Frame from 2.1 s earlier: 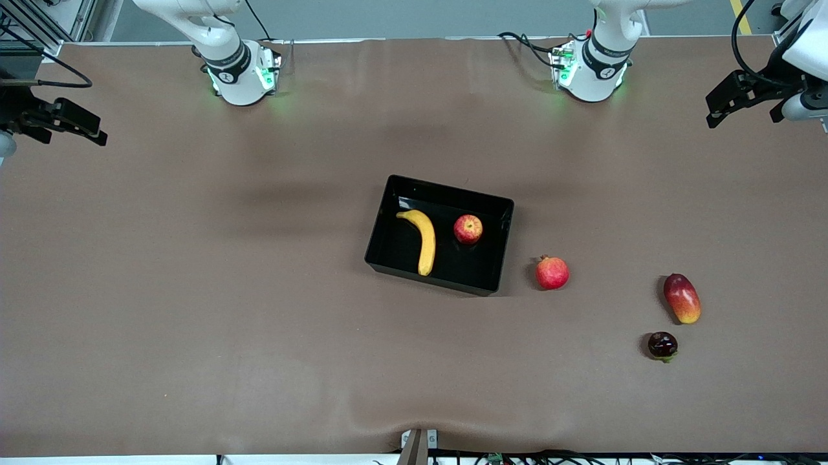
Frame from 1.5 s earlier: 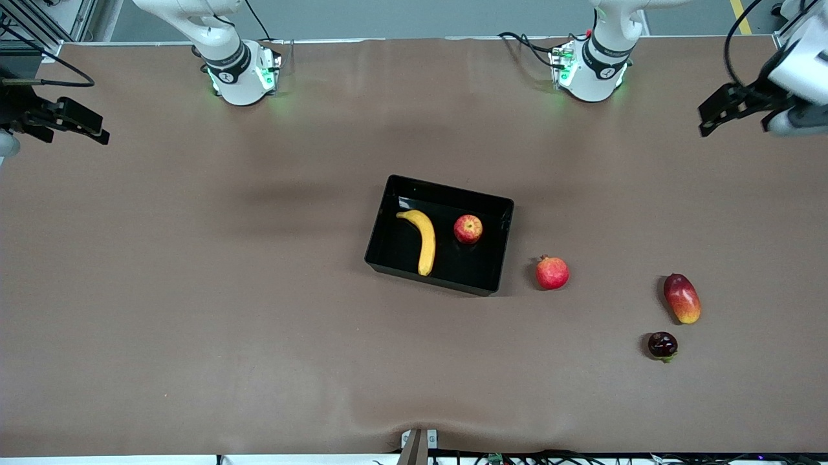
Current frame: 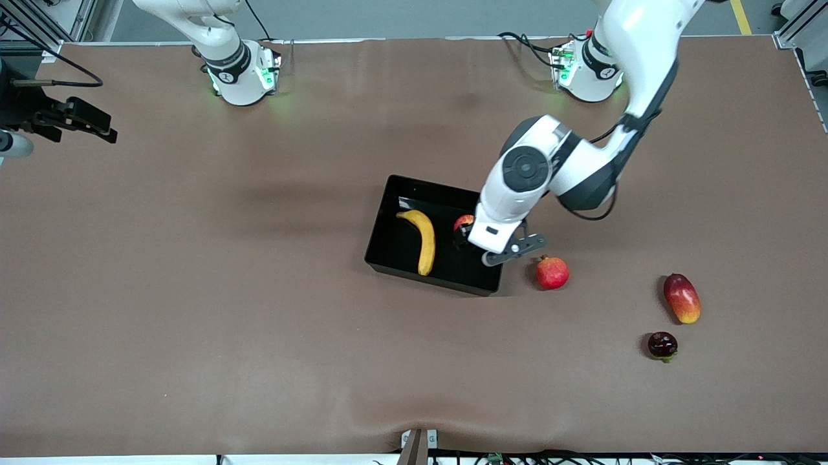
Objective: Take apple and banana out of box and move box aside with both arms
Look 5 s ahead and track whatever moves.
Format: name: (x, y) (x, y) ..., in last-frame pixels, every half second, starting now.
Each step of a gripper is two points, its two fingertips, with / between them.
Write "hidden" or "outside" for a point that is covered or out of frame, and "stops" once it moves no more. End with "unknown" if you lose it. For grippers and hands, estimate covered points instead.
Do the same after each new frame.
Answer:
red apple: (467, 229) hidden hidden hidden (559, 244) (618, 253) (613, 271) (603, 273) hidden (603, 273) (603, 273)
robot's left gripper: (467, 240)/(502, 227) (454, 244)/(485, 231) (452, 239)/(475, 230) (470, 246)/(496, 235) (553, 256)/(582, 245) (622, 265)/(649, 255) (608, 284)/(632, 276) (594, 282)/(617, 275) (583, 281)/(619, 273) (496, 235)/(535, 231) (437, 228)/(473, 233)
robot's right gripper: (63, 137)/(114, 138) (73, 139)/(124, 139) (85, 138)/(136, 139) (107, 138)/(157, 140) (123, 143)/(172, 146) (141, 151)/(187, 155) (151, 166)/(197, 169) (163, 180)/(207, 183) (167, 188)/(211, 190) (179, 195)/(222, 197) (186, 200)/(227, 202)

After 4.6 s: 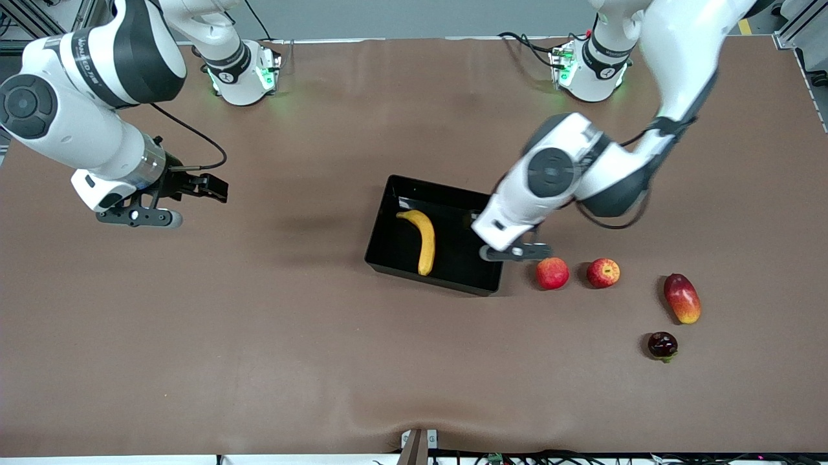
yellow banana: (422, 240) (422, 240) (422, 240) (422, 240) (422, 239) (430, 244) (492, 256) (591, 277) (625, 298) (628, 306) (631, 302)
black rectangular box: (440, 235) (440, 235) (440, 235) (440, 235) (440, 235) (439, 240) (439, 243) (439, 243) (439, 243) (439, 243) (412, 252)
robot's left gripper: (478, 229)/(517, 227) (429, 228)/(464, 234) (410, 228)/(443, 234) (410, 231)/(443, 232) (416, 232)/(438, 233) (425, 239)/(440, 239) (462, 235)/(480, 235) (608, 271)/(626, 273) (624, 296)/(640, 303) (634, 305)/(648, 313) (632, 304)/(647, 312)
robot's right gripper: (181, 196)/(224, 198) (189, 202)/(230, 204) (209, 220)/(248, 221) (226, 233)/(263, 235) (256, 238)/(289, 246) (266, 242)/(298, 250) (290, 238)/(323, 242) (333, 236)/(368, 234) (359, 227)/(393, 226) (374, 234)/(383, 235) (354, 242)/(355, 242)

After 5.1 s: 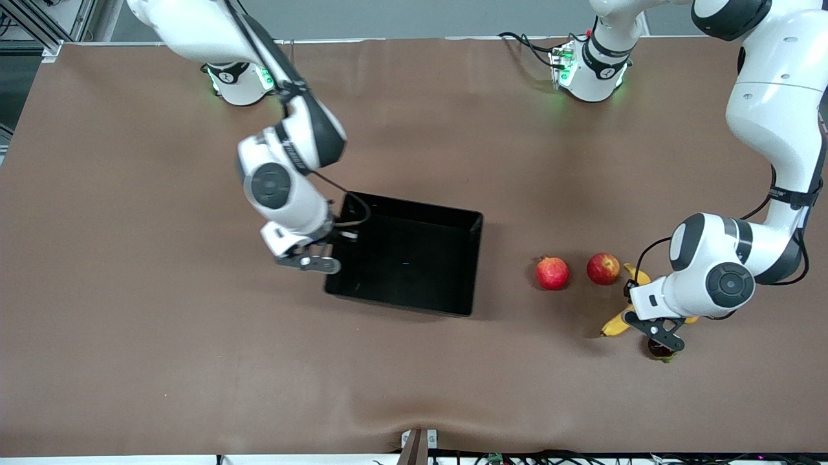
black rectangular box: (404, 254) (283, 269) (205, 255) (186, 254) (181, 257) (183, 263) stops
robot's left gripper: (632, 300)/(646, 308) (631, 299)/(645, 307) (642, 313)/(683, 324) (688, 298)/(737, 294) (725, 251)/(781, 240) (721, 224)/(776, 212) (713, 182)/(768, 169) (703, 166)/(758, 158) (693, 149)/(748, 146) (698, 154)/(752, 151) (699, 152)/(753, 150)
robot's right gripper: (338, 243)/(340, 244) (220, 262)/(222, 263) (137, 250)/(139, 250) (115, 253)/(117, 253) (126, 250)/(127, 250) (115, 260)/(126, 260) (89, 269)/(126, 266) (78, 217)/(122, 217) (58, 164)/(106, 165) (51, 151)/(104, 152) (38, 144)/(91, 147)

